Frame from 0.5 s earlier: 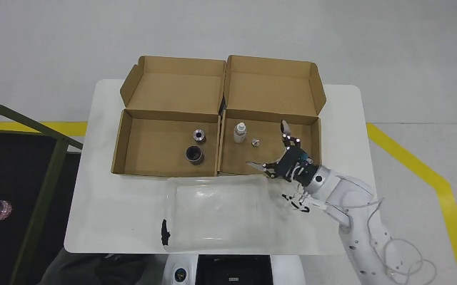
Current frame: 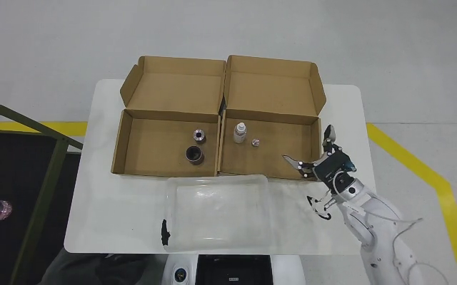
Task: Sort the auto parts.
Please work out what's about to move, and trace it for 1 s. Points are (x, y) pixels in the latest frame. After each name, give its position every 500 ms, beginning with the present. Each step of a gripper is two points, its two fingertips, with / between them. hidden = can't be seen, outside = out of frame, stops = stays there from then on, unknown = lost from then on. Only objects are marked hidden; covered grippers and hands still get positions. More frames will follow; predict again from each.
robot's right gripper: (281, 158)/(323, 126) (306, 154)/(355, 131) (310, 153)/(360, 132)

